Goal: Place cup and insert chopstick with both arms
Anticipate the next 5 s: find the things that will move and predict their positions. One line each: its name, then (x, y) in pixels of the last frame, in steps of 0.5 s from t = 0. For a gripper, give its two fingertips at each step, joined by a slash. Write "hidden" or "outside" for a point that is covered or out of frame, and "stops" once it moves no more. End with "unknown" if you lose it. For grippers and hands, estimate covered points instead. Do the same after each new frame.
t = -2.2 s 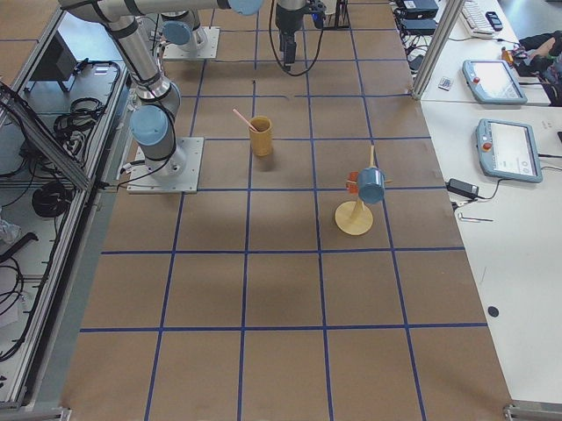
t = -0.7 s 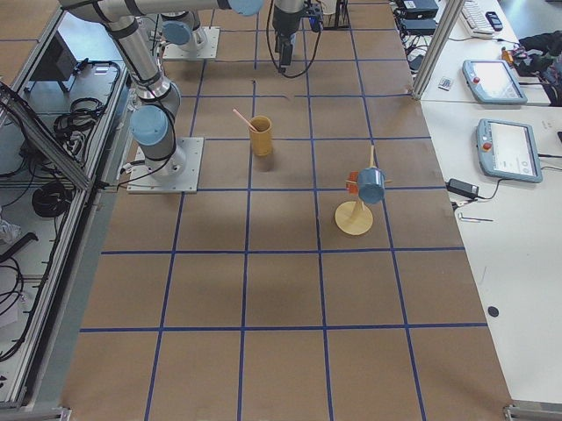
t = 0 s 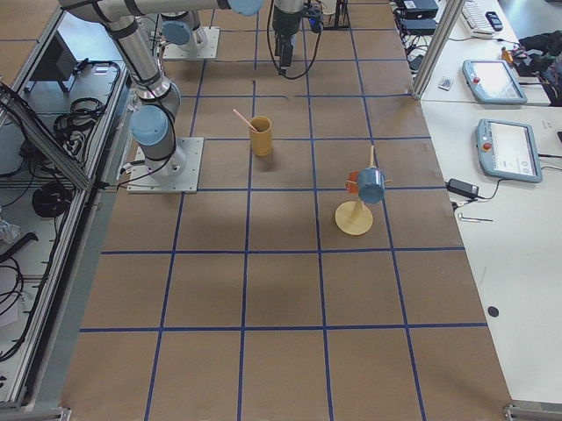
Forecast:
pink chopstick: (251, 126) (251, 126) (251, 126) (251, 126) (251, 126) (251, 126) (251, 126) (251, 126) (252, 126) (256, 123) (264, 116)
tan wooden holder cup: (261, 136) (261, 136) (261, 136) (261, 136) (261, 136) (261, 136) (261, 136) (261, 136) (261, 136) (263, 137) (272, 139)
robot's left gripper: outside outside outside outside/(298, 3) (295, 2)/(298, 13) (291, 12)/(293, 23) (287, 19)/(290, 30) (285, 25)/(288, 35) (285, 33)/(286, 39) (292, 33)/(292, 33) (296, 39)/(296, 40)
robot's right gripper: (278, 57)/(282, 74) (279, 67)/(282, 84) (262, 93)/(265, 109) (247, 108)/(247, 124) (237, 110)/(236, 123) (237, 111)/(235, 120) (237, 113)/(236, 119) (236, 114)/(236, 118) (237, 113)/(237, 114) (242, 109)/(241, 111) (250, 99)/(250, 100)

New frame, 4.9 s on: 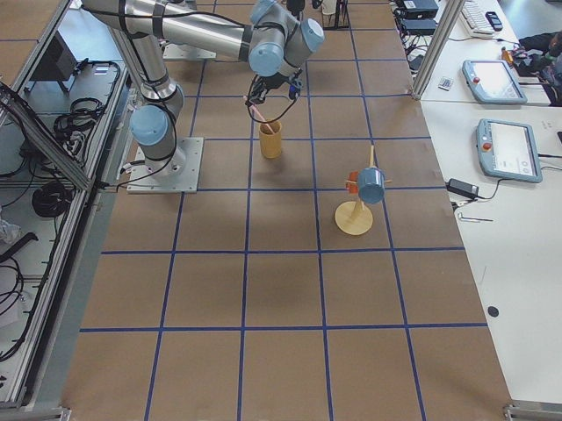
pink chopstick: (263, 119) (268, 108) (267, 107) (266, 108) (262, 108) (260, 108) (262, 102) (275, 86) (294, 67) (312, 51) (321, 45)
robot's left gripper: (295, 35)/(295, 36) (299, 50)/(299, 51) (313, 56)/(314, 56) (320, 64)/(320, 64) (318, 72)/(318, 72) (318, 69)/(320, 74) (319, 31)/(322, 39) outside/(314, 7) outside outside outside
robot's right gripper: (247, 103)/(247, 105) (253, 90)/(253, 92) (251, 87)/(250, 88) (252, 88)/(251, 90) (250, 90)/(250, 91) (248, 87)/(247, 88) (250, 83)/(249, 85) (253, 65)/(252, 66) (269, 39)/(268, 41) (306, 19)/(304, 20) (325, 13)/(322, 13)

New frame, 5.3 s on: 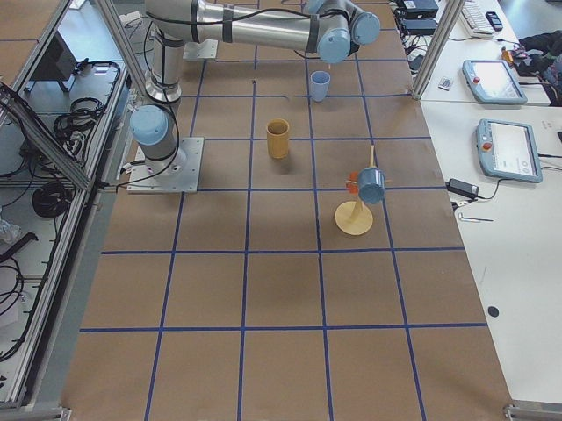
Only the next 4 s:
pink chopstick: (327, 41) hidden hidden hidden (316, 76) stops
robot's right gripper: (327, 17)/(325, 18) (325, 27)/(323, 28) (323, 31)/(321, 32) (329, 30)/(318, 32) (336, 25)/(314, 34) (325, 38)/(309, 55) (310, 57)/(306, 74) (309, 59)/(309, 75) (303, 52)/(306, 69)

